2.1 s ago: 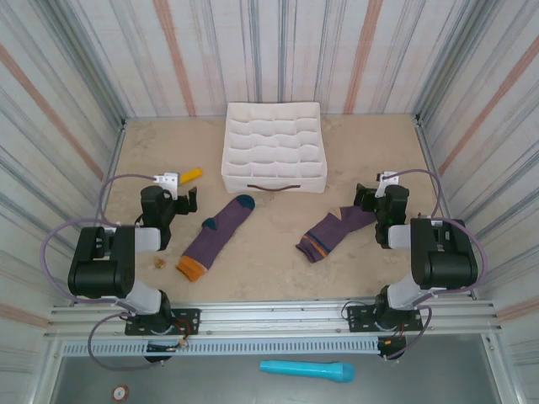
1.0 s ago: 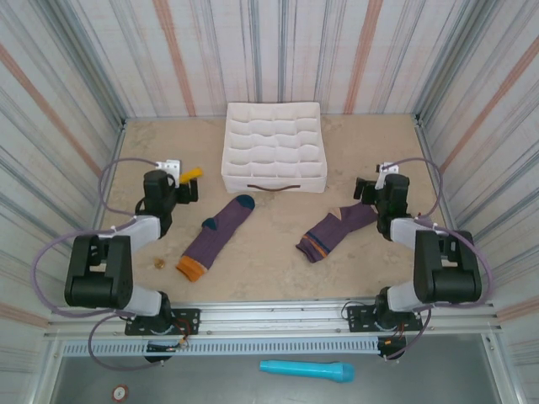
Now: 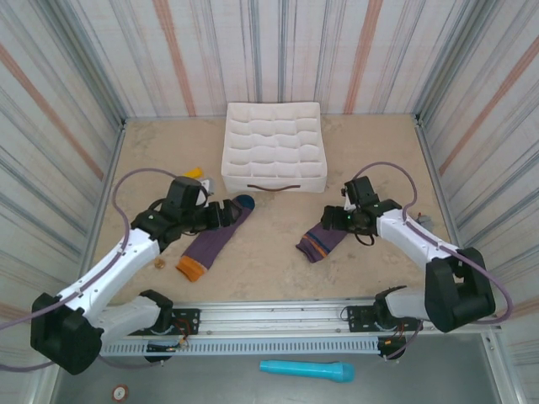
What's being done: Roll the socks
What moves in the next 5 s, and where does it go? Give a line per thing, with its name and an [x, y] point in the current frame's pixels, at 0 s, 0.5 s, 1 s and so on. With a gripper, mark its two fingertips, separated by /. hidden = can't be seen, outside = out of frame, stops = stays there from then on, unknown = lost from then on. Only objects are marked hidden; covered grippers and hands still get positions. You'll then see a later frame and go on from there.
purple sock with striped cuff: [339, 228] [327, 225] [315, 221] [315, 221] [315, 221] [316, 221] [315, 222] [314, 222] [314, 223] [315, 222] [318, 221]
robot's left gripper: [216, 218]/[241, 212] [232, 232]/[254, 225] [255, 237]/[266, 233] [273, 238]/[277, 236] [271, 242]/[282, 236] [277, 242]/[282, 240] [277, 248]/[278, 248] [278, 249]/[279, 248] [282, 245]/[282, 245] [282, 246]/[285, 244] [271, 239]/[283, 231]
robot's right gripper: [322, 221]/[349, 225] [295, 226]/[319, 226] [292, 221]/[318, 217] [295, 240]/[323, 232] [294, 252]/[318, 243] [291, 253]/[313, 244] [286, 262]/[303, 253] [281, 258]/[295, 249] [283, 261]/[294, 253] [291, 255]/[292, 254] [292, 249]/[293, 249]

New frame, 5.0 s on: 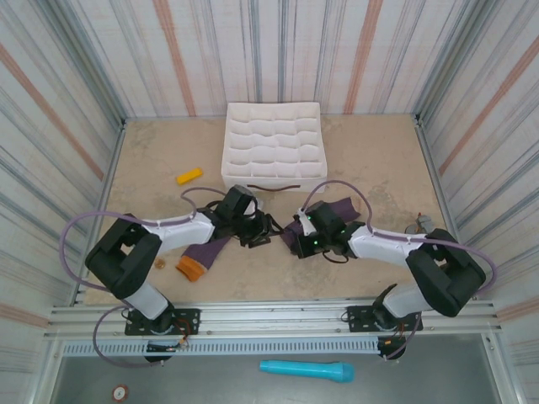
purple sock with striped cuff: [318, 221] [319, 220] [320, 220] [319, 219] [315, 221] [310, 224] [310, 223] [307, 221] [305, 218] [308, 215] [311, 214]
robot's left gripper: [271, 240]/[283, 232] [274, 242]/[284, 237] [282, 233]/[287, 231] [283, 232]/[284, 231] [275, 234]/[276, 233] [271, 236]/[272, 235] [269, 236]/[271, 236] [267, 237]/[271, 235] [260, 235]/[273, 226] [259, 238]/[271, 230] [265, 234]/[275, 228]
robot's right gripper: [292, 248]/[293, 247] [291, 246]/[291, 246] [291, 245]/[292, 245] [290, 242]/[293, 243] [286, 238]/[303, 234] [278, 254]/[292, 239] [274, 255]/[281, 244] [280, 245]/[281, 245] [284, 240]/[285, 239] [283, 239]/[284, 239] [290, 230]/[290, 231]

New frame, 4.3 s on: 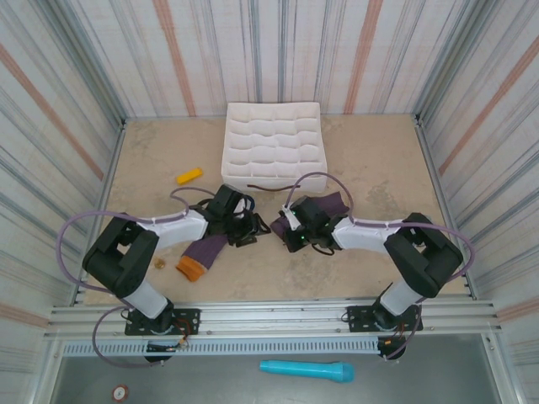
purple sock with striped cuff: [307, 215] [310, 214] [313, 213] [313, 213] [305, 216] [298, 219] [296, 221] [296, 222] [293, 224] [287, 230] [284, 231]
robot's left gripper: [257, 239]/[270, 231] [261, 236]/[271, 229] [272, 230]/[282, 224] [279, 221]/[285, 217] [277, 222]/[279, 222] [266, 228]/[267, 228] [264, 232]/[265, 231] [265, 235]/[266, 234] [254, 236]/[269, 228] [252, 231]/[267, 220] [252, 229]/[267, 218]
robot's right gripper: [284, 239]/[285, 239] [285, 235]/[285, 235] [290, 229]/[291, 229] [290, 228]/[290, 229] [289, 222]/[297, 228] [278, 236]/[300, 227] [268, 255]/[282, 237] [271, 251]/[278, 239] [273, 246]/[274, 244] [264, 250]/[265, 248] [262, 250]/[264, 249]

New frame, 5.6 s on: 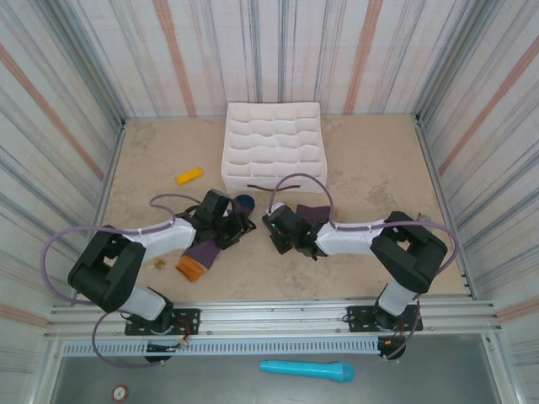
purple sock with striped cuff: [296, 221] [298, 222] [300, 223] [303, 222] [305, 222] [293, 224] [285, 229] [285, 231] [286, 228] [288, 226] [289, 223]
robot's left gripper: [240, 238]/[255, 227] [240, 239]/[255, 227] [251, 236]/[264, 227] [271, 230]/[282, 224] [279, 226]/[280, 225] [261, 232]/[263, 231] [256, 236]/[258, 235] [259, 239]/[260, 238] [260, 239]/[261, 238] [252, 240]/[263, 233] [249, 235]/[263, 224]
robot's right gripper: [279, 234]/[281, 232] [280, 234]/[282, 233] [285, 237]/[286, 237] [287, 237]/[288, 238] [289, 236]/[291, 237] [286, 237]/[301, 233] [272, 258]/[284, 241] [265, 259]/[273, 242] [264, 254]/[272, 241] [268, 243]/[270, 241] [271, 237]/[273, 236]

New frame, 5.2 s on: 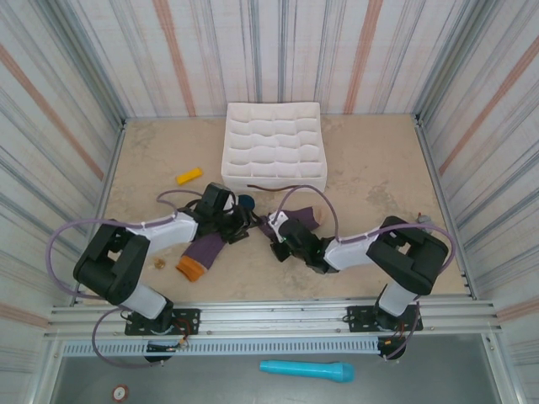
purple sock with striped cuff: [289, 222] [294, 220] [301, 217] [306, 216] [308, 215] [304, 216] [295, 218] [285, 220] [282, 222] stops
robot's left gripper: [249, 234]/[262, 223] [248, 233]/[260, 222] [254, 230]/[267, 220] [270, 228]/[283, 221] [280, 227]/[291, 222] [290, 222]/[291, 221] [278, 219]/[280, 218] [264, 226]/[266, 225] [258, 231]/[260, 230] stops
robot's right gripper: [272, 236]/[273, 235] [284, 233]/[286, 232] [293, 230]/[295, 231] [297, 230]/[298, 231] [299, 231]/[300, 232] [300, 230]/[302, 232] [302, 218]/[315, 221] [281, 245]/[297, 231] [269, 254]/[279, 237] [263, 244]/[270, 232] [267, 241]/[270, 237]

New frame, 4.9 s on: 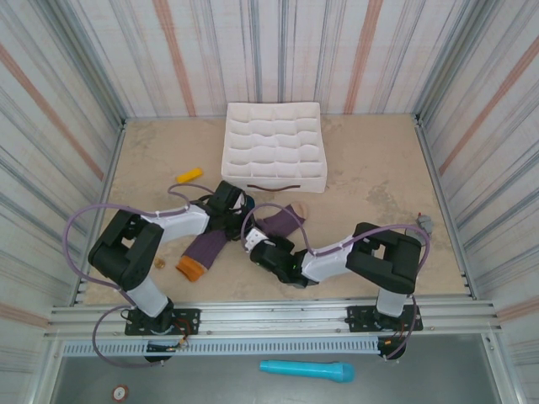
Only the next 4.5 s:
purple sock with striped cuff: [280, 222] [280, 220] [281, 216] [286, 215] [290, 214] [293, 214] [297, 213] [300, 212] [301, 213] [296, 217]
robot's left gripper: [257, 232]/[260, 230] [246, 233]/[264, 222] [247, 233]/[264, 221] [249, 232]/[265, 221] [250, 231]/[265, 220] [256, 228]/[271, 218] [267, 226]/[282, 217] [279, 222]/[290, 216] [285, 216]/[287, 215] [278, 218]/[280, 218]
robot's right gripper: [267, 241]/[270, 237] [266, 237]/[269, 234] [269, 234]/[272, 231] [273, 228]/[277, 226] [280, 225]/[282, 225] [293, 223]/[295, 224] [294, 225]/[296, 226] [295, 224]/[297, 226] [295, 221]/[300, 225] [292, 232]/[309, 231]

